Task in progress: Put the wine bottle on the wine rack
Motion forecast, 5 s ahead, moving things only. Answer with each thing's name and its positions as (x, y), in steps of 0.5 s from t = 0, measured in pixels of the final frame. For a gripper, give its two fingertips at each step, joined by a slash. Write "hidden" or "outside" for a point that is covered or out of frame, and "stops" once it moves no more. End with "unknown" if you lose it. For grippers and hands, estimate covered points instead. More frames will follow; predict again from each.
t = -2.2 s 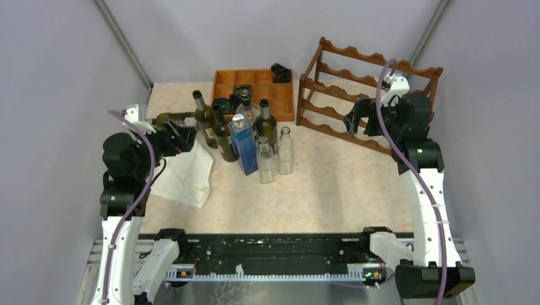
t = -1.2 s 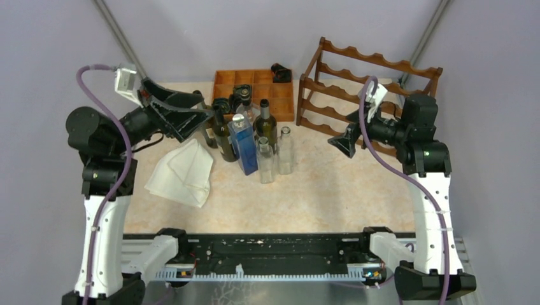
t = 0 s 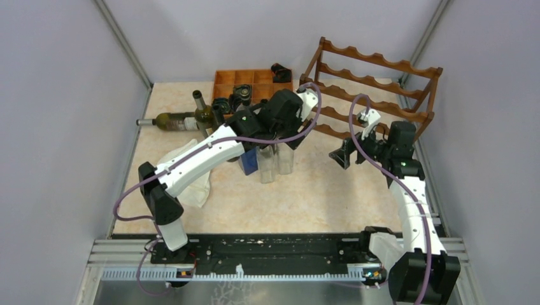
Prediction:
clear glass bottle: (285, 153) (286, 153) (293, 155) (306, 166) (309, 167) (306, 163) (307, 166) (309, 171) (311, 173) (321, 174) (336, 177)
robot's left gripper: (283, 121)/(300, 137) (283, 127)/(296, 139) (292, 135)/(298, 141) (313, 154)/(316, 164) (310, 169)/(312, 178) (312, 162)/(316, 171) (310, 165)/(315, 173) (314, 165)/(319, 173) (317, 165)/(321, 174) (303, 157)/(319, 183) (287, 186)/(295, 214)
robot's right gripper: (330, 154)/(347, 141) (330, 154)/(348, 141) (331, 154)/(349, 141) (336, 152)/(356, 141) (348, 143)/(372, 138) (336, 150)/(356, 143) (322, 173)/(332, 153) (313, 183)/(315, 157) (303, 188)/(302, 167) (306, 188)/(305, 172) (335, 185)/(331, 169)

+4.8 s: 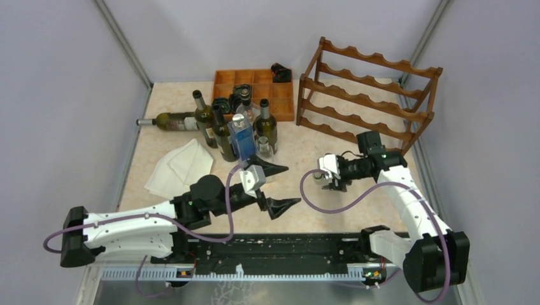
clear glass bottle: (329, 176) (349, 178) (354, 174) (356, 170) (354, 170) (349, 170) (346, 181) (341, 198) (335, 200) (329, 200) (326, 194)
robot's left gripper: (290, 170)/(301, 199) (279, 204)/(288, 229) (275, 200)/(286, 223) (275, 201)/(286, 222) (276, 200)/(287, 222) (279, 202)/(289, 225) (307, 202)/(312, 228) (322, 187)/(329, 213) (335, 183)/(342, 209) (335, 193)/(338, 211) (322, 181)/(327, 197)
robot's right gripper: (322, 187)/(320, 171) (360, 178)/(351, 164) (370, 173)/(361, 160) (371, 174)/(364, 160) (368, 172)/(361, 158) (354, 173)/(346, 159) (342, 191)/(339, 174) (337, 208)/(334, 190) (332, 210)/(330, 192) (331, 214)/(330, 187) (340, 209)/(344, 183)

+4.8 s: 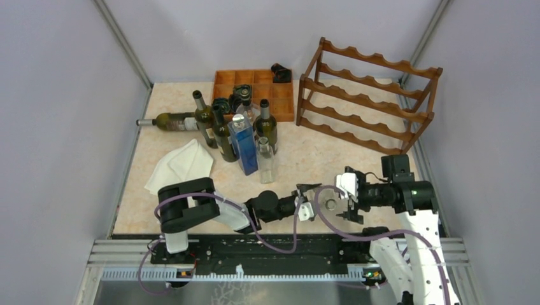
clear glass bottle: (327, 199) (325, 187) (330, 182) (333, 171) (331, 165) (334, 162) (347, 159) (372, 153) (379, 148) (385, 146) (390, 144)
robot's left gripper: (323, 186)/(328, 203) (324, 173)/(327, 188) (328, 166)/(329, 179) (330, 156)/(330, 168) (330, 149)/(330, 161) (326, 148)/(330, 167) (328, 154)/(334, 179) (310, 176)/(318, 204) (292, 190)/(300, 216) (288, 191)/(296, 217) (287, 191)/(296, 217)
robot's right gripper: (336, 214)/(337, 185) (353, 189)/(366, 171) (344, 173)/(357, 160) (344, 187)/(358, 176) (347, 187)/(354, 182) (349, 181)/(354, 178) (365, 174)/(371, 172) (387, 174)/(394, 172) (394, 170)/(402, 168) (395, 170)/(402, 169) (398, 175)/(406, 174)

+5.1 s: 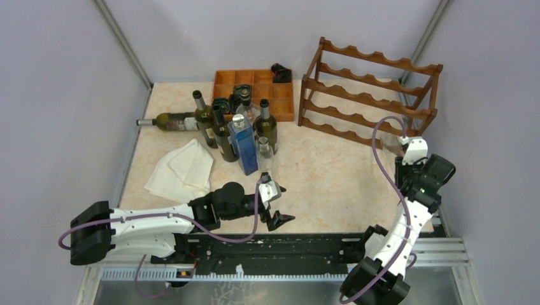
clear glass bottle: (391, 144) (391, 149) (390, 147) (388, 140) (388, 129) (388, 120) (388, 122) stops
robot's left gripper: (287, 191)/(295, 217) (286, 192)/(295, 217) (286, 192)/(295, 217) (288, 194)/(296, 219) (289, 193)/(297, 218) (287, 191)/(295, 217) (273, 195)/(283, 219) (264, 187)/(277, 210) (266, 187)/(279, 210) (269, 188)/(280, 213) (271, 191)/(280, 217)
robot's right gripper: (398, 175)/(406, 175) (396, 176)/(404, 175) (393, 171)/(400, 171) (389, 162)/(396, 162) (384, 156)/(397, 157) (385, 145)/(404, 148) (390, 146)/(408, 145) (385, 159)/(401, 158) (387, 157)/(398, 157) (390, 148)/(401, 149) (387, 151)/(399, 152)

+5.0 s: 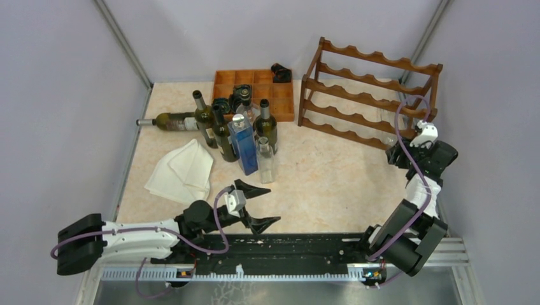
robot's left gripper: (271, 192)/(280, 217) (304, 191)/(312, 213) (342, 182)/(351, 199) (354, 182)/(361, 198) (367, 166)/(373, 183) (375, 151)/(381, 170) (377, 158)/(379, 179) (340, 170)/(341, 195) (308, 184)/(311, 211) (301, 184)/(304, 212) (299, 184)/(302, 212)
robot's right gripper: (387, 151)/(399, 152) (357, 152)/(373, 143) (332, 141)/(342, 131) (329, 133)/(336, 128) (334, 108)/(343, 102) (336, 97)/(343, 93) (345, 99)/(360, 94) (372, 116)/(398, 128) (365, 151)/(387, 164) (380, 151)/(393, 167) (383, 157)/(389, 171)

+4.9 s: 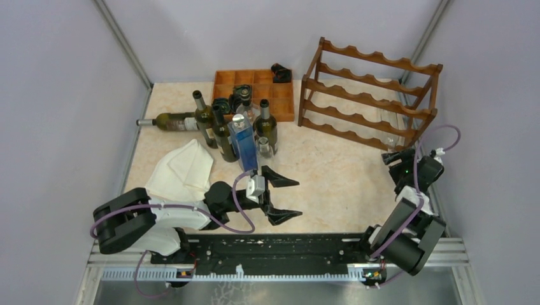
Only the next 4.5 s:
robot's right gripper: (383, 155)/(391, 169) (387, 154)/(393, 165) (388, 150)/(392, 157) (391, 149)/(393, 155) (390, 150)/(392, 154) (387, 152)/(388, 156) (389, 149)/(390, 154) stops

